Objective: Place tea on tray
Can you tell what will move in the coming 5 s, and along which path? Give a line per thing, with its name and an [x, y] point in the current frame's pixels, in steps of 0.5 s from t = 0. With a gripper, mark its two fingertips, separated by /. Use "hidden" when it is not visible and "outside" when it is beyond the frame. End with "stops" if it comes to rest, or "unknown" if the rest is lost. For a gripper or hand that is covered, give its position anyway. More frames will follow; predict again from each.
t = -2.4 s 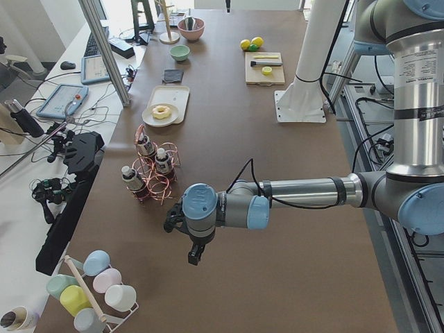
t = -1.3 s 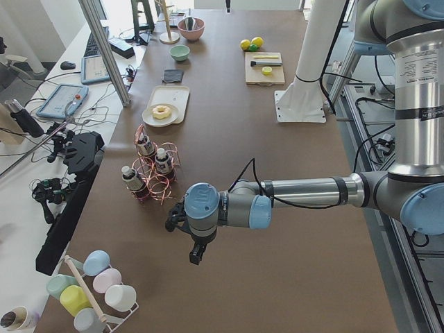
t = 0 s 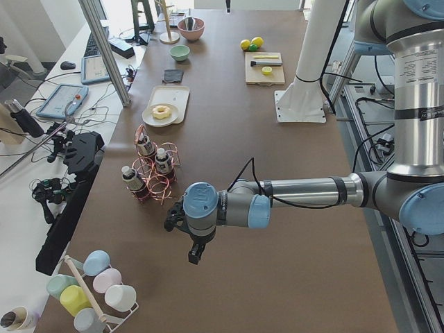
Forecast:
robot's left gripper: [198, 258]/[209, 233] [188, 249]/[200, 226] [182, 235]/[191, 210] [168, 209]/[181, 187] [163, 178]/[174, 158] [162, 167]/[171, 149] [157, 162]/[165, 146] [159, 160]/[165, 144] [159, 160]/[164, 146] stops

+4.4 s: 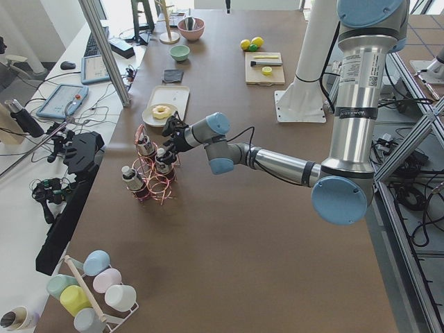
tea bottle with white cap: [164, 164] [164, 164] [164, 159] [162, 150] [161, 141] [178, 123] [196, 104] [207, 96] [213, 94] [219, 92] [219, 93]
tea bottle with white cap: [135, 182] [135, 182] [137, 182] [140, 182] stops
robot's left gripper: [159, 161]/[164, 146] [158, 161]/[163, 147] [158, 155]/[161, 150] [156, 145]/[159, 139] [152, 129]/[156, 122] [159, 110]/[163, 104] [187, 91]/[190, 87] [207, 80]/[210, 76] [215, 78]/[218, 74] stops

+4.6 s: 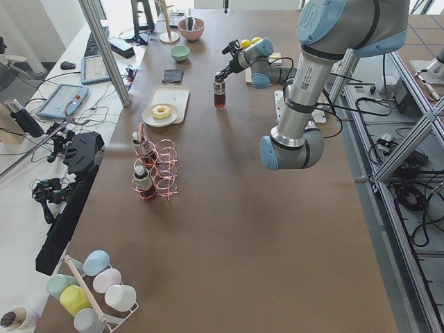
robot's left gripper: [216, 79]/[219, 76] [216, 80]/[219, 76] [213, 77]/[221, 68] [200, 84]/[209, 74] [198, 129]/[207, 115] [193, 194]/[204, 176] [188, 222]/[199, 200] [200, 237]/[209, 213] [212, 247]/[219, 223] [211, 245]/[219, 221] [210, 244]/[218, 220]
robot's right gripper: [226, 17]/[224, 12] [226, 17]/[224, 12] [226, 17]/[224, 12] [224, 17]/[222, 11] [222, 16]/[219, 10] [221, 15]/[218, 10] [220, 15]/[218, 9] [221, 15]/[218, 10] [219, 15]/[216, 9] [211, 17]/[207, 13] [207, 32]/[202, 31]

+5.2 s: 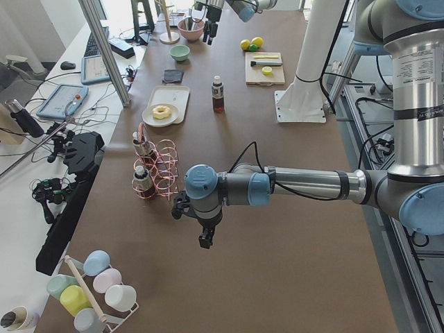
tea bottle with white cap: [218, 95] [218, 95] [218, 95] [218, 95] [218, 95] [218, 95] [207, 91] [191, 85] [175, 79] [172, 79] [170, 80]
robot's right gripper: [209, 49]/[205, 47] [217, 73]/[213, 66] [216, 83]/[214, 74] [215, 87]/[213, 77] [216, 87]/[214, 78] [215, 86]/[214, 82] [208, 79]/[207, 76] [187, 65]/[187, 61] [170, 68]/[170, 64] [162, 69]/[163, 66] [162, 70]/[163, 66]

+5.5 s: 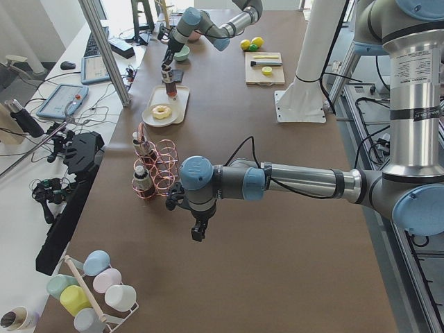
robot's left gripper: [202, 236]/[211, 213] [201, 236]/[211, 213] [201, 236]/[210, 213] [201, 236]/[211, 213] [202, 238]/[211, 214] [202, 238]/[212, 215] [203, 238]/[212, 215] [204, 239]/[213, 215] [210, 244]/[217, 220] [217, 251]/[223, 226] [218, 254]/[224, 229]
robot's right gripper: [163, 70]/[164, 67] [163, 70]/[164, 66] [161, 66]/[162, 58] [162, 53]/[165, 46] [186, 46]/[189, 39] [206, 38]/[208, 30] [221, 23]/[220, 15] [224, 13]/[224, 8] [224, 11]/[224, 5] stops

